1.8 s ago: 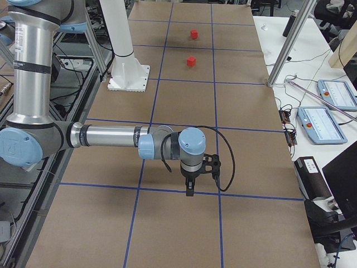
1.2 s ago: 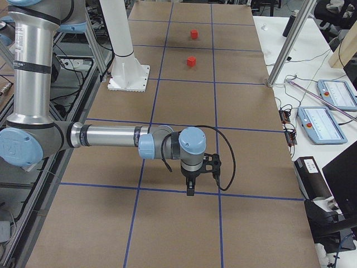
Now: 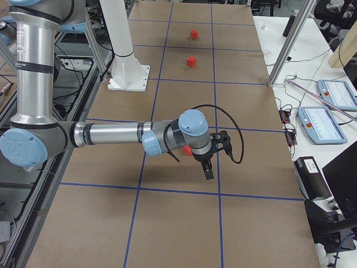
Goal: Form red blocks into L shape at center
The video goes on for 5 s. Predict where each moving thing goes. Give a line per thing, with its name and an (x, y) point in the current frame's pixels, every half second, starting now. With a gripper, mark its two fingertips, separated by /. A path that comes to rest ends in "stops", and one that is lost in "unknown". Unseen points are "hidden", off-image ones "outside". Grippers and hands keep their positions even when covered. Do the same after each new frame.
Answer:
robot's left gripper: outside (216, 6)/(211, 9) (215, 28)/(211, 32) (207, 43)/(202, 47) (199, 52)/(194, 56) (196, 55)/(191, 60) (193, 57)/(187, 63) (191, 59)/(185, 64) (192, 59)/(186, 65) stops
robot's right gripper: (206, 157)/(210, 176) (210, 146)/(215, 165) (209, 143)/(215, 161) (208, 144)/(214, 161) (208, 144)/(213, 162) (207, 145)/(213, 163) stops

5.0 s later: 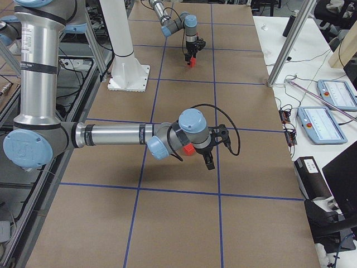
red cube: (191, 61) (191, 61) (196, 61) (202, 61) (208, 61) (207, 66) (206, 71) (204, 75) (204, 76) stops
robot's left gripper: (194, 59)/(189, 65) (194, 61)/(189, 66) (193, 56)/(190, 60) (198, 49)/(196, 53) (207, 59)/(207, 64) (211, 67)/(212, 72) (208, 72)/(208, 76) (205, 74)/(205, 79) (203, 75)/(203, 80) stops

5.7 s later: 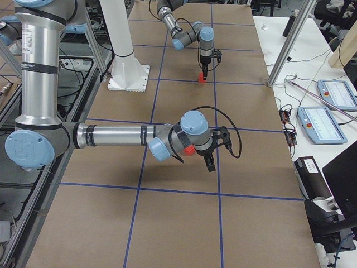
red cube: (189, 149) (189, 149) (189, 149) (189, 149) (189, 149) (189, 149) (189, 149) (189, 150) (190, 147) (198, 131) (201, 111)
robot's left gripper: (206, 70)/(206, 78) (212, 51)/(210, 58) (206, 37)/(204, 43) (208, 30)/(205, 36) stops
robot's right gripper: (208, 149)/(213, 166) (207, 140)/(212, 157) (195, 132)/(203, 147) (188, 138)/(196, 152) (185, 142)/(193, 154) (186, 142)/(194, 153) (187, 144)/(195, 155) (186, 144)/(193, 154) (186, 146)/(191, 153) (196, 131)/(199, 138) (205, 102)/(206, 109)

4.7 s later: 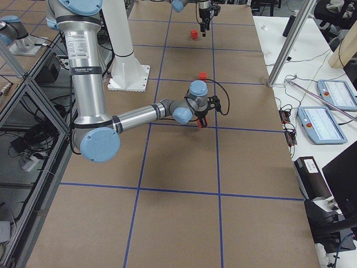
red cube: (202, 122) (201, 100) (199, 77) (197, 73) (194, 72) (192, 72) (191, 73) (192, 74) stops
robot's right gripper: (201, 117)/(204, 124) (204, 90)/(205, 97) (200, 74)/(200, 79) (196, 67)/(195, 72) (193, 70)/(192, 75) (191, 72)/(190, 76) (191, 73)/(190, 77) (192, 74)/(192, 79) stops

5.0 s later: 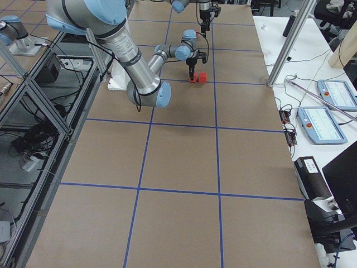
robot's right gripper: (192, 76)/(192, 80) (193, 76)/(192, 81) (193, 76)/(192, 81) (193, 76)/(193, 80) (193, 76)/(193, 81) (194, 76)/(193, 80) (193, 76)/(193, 80) (193, 76)/(193, 80) (193, 72)/(193, 80) (195, 66)/(194, 75) (208, 64)/(208, 73)

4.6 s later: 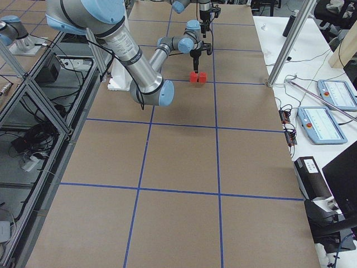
robot's left gripper: (208, 32)/(204, 38) (206, 30)/(202, 36) (202, 25)/(198, 30) (201, 19)/(194, 24) (203, 19)/(196, 23) (200, 21)/(192, 24) (198, 25)/(189, 28) (197, 28)/(188, 30) (198, 30)/(190, 32) (198, 31)/(189, 33) (197, 33)/(188, 35)
robot's right gripper: (197, 65)/(196, 73) (211, 66)/(212, 75) (219, 82)/(222, 92) (219, 90)/(224, 100) stops

